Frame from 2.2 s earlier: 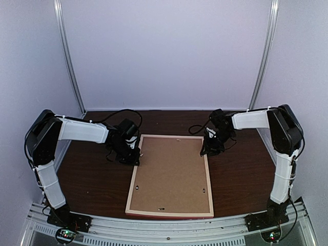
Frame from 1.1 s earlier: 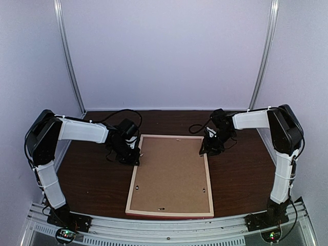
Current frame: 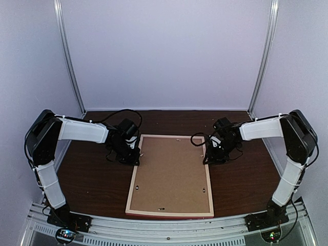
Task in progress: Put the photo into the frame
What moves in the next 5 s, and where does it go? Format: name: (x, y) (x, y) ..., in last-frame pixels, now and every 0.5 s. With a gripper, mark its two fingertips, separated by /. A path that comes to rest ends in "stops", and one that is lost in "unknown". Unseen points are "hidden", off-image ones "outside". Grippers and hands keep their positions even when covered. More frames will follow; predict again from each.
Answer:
robot's right gripper: (203, 164)/(210, 164) (200, 160)/(205, 161) (195, 155)/(206, 156) (201, 173)/(214, 172) (199, 181)/(210, 180) (201, 182)/(209, 180) stops

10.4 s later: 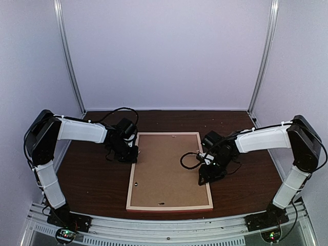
robot's right gripper: (199, 185)/(208, 182) (199, 184)/(208, 182) (200, 185)/(208, 182) (201, 185)/(209, 181) (201, 185)/(209, 181) (199, 183)/(208, 181) (200, 182)/(209, 180) (204, 184)/(215, 180) (203, 186)/(214, 181) (199, 185)/(210, 181) (199, 183)/(208, 180)

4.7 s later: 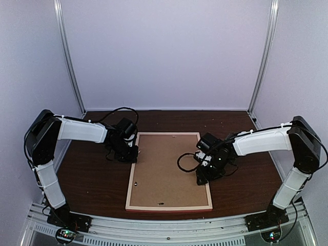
robot's right gripper: (198, 184)/(208, 180) (199, 182)/(208, 180) (200, 180)/(208, 179) (201, 179)/(208, 178) (202, 178)/(208, 178) (204, 179)/(208, 178) (203, 179)/(208, 177) (204, 180)/(210, 177) (206, 183)/(212, 179) (205, 179)/(211, 178) (205, 178)/(209, 178)

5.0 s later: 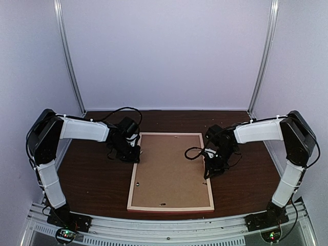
robot's left gripper: (135, 161)/(140, 162) (136, 152)/(146, 153) (133, 153)/(142, 154) (133, 153)/(138, 153) (133, 154)/(137, 154) (133, 153)/(139, 151) stops

